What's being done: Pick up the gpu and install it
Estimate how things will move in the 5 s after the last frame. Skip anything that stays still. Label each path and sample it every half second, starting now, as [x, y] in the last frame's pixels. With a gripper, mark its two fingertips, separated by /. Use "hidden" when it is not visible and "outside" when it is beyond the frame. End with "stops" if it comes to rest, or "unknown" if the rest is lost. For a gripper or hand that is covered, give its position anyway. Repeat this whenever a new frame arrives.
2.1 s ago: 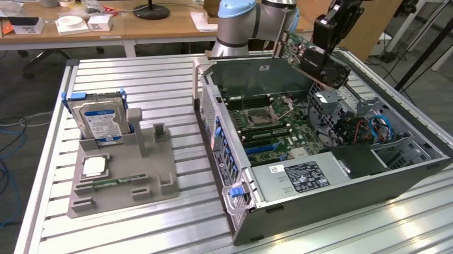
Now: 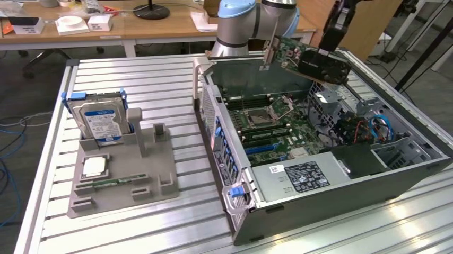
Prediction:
graphics card: [309, 60] [308, 60] [307, 60] [306, 61] [306, 61] [305, 62] [304, 63] [304, 66] [303, 69] stops
gripper: [319, 60]/[317, 64] [318, 60]/[317, 64] [317, 60]/[318, 64] [317, 60]/[318, 64] [316, 60]/[318, 64] [316, 60]/[318, 65] [315, 60]/[318, 65] [315, 60]/[319, 65] [315, 61]/[319, 66] [312, 69]/[315, 74] [312, 69]/[315, 74]

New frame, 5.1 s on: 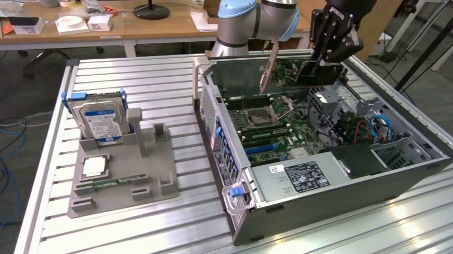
graphics card: [302, 72] [302, 73] [301, 75] [301, 76] [301, 76] [300, 77] [299, 78] [299, 79] stops
gripper: [312, 69]/[315, 74] [311, 70]/[315, 75] [311, 71]/[314, 76] [311, 71]/[314, 76] [310, 72]/[314, 77] [310, 73]/[313, 78] [309, 74]/[313, 79] [309, 75]/[312, 80] stops

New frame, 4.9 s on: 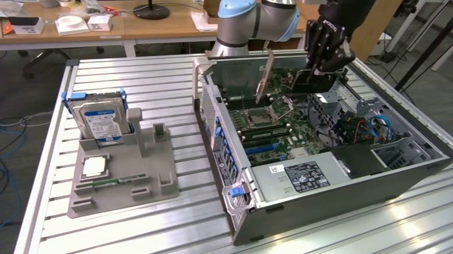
graphics card: [297, 81] [297, 82] [296, 82] [295, 83] [295, 84] [294, 84] [294, 85] stops

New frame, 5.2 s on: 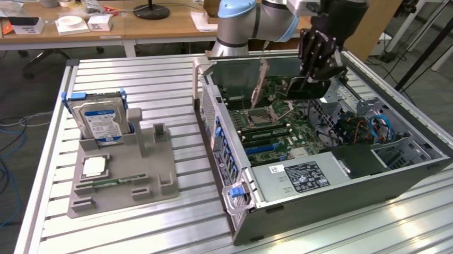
graphics card: [291, 88] [290, 89] [290, 89] [290, 90] [289, 90] [289, 90] [288, 91] [287, 92] [286, 93] stops
gripper: [301, 84]/[304, 89] [301, 84]/[304, 90] [300, 85]/[303, 90] [299, 85]/[302, 90] [299, 85]/[302, 91] [299, 86]/[302, 91] [299, 86]/[302, 91] [298, 87]/[301, 92] [297, 88]/[300, 94] stops

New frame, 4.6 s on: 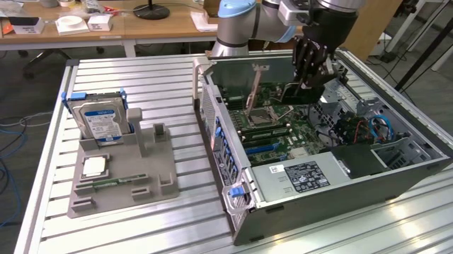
graphics card: [285, 94] [284, 95] [282, 96] [281, 97] [280, 97] [279, 98] [277, 98] [277, 99] stops
gripper: [296, 90]/[299, 95] [294, 90]/[297, 96] [293, 91]/[296, 96] [292, 92]/[294, 97] [290, 93]/[293, 98] [289, 94]/[292, 99] [288, 94]/[291, 99] [287, 95]/[290, 100] stops

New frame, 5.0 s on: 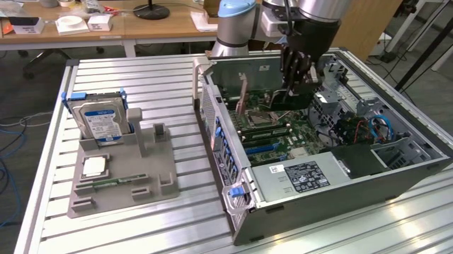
graphics card: [274, 101] [273, 101] [273, 102] [272, 102] [271, 103] [271, 103] [272, 104] [272, 105] [271, 108] [271, 111] [271, 114]
gripper: [284, 96]/[287, 101] [283, 97]/[286, 102] [282, 97]/[285, 102] [281, 98]/[284, 103] [281, 98]/[283, 103] [281, 98]/[283, 103] [281, 98]/[283, 104] [281, 100]/[284, 105] [281, 103]/[283, 108] [280, 106]/[283, 111] [280, 108]/[283, 114]

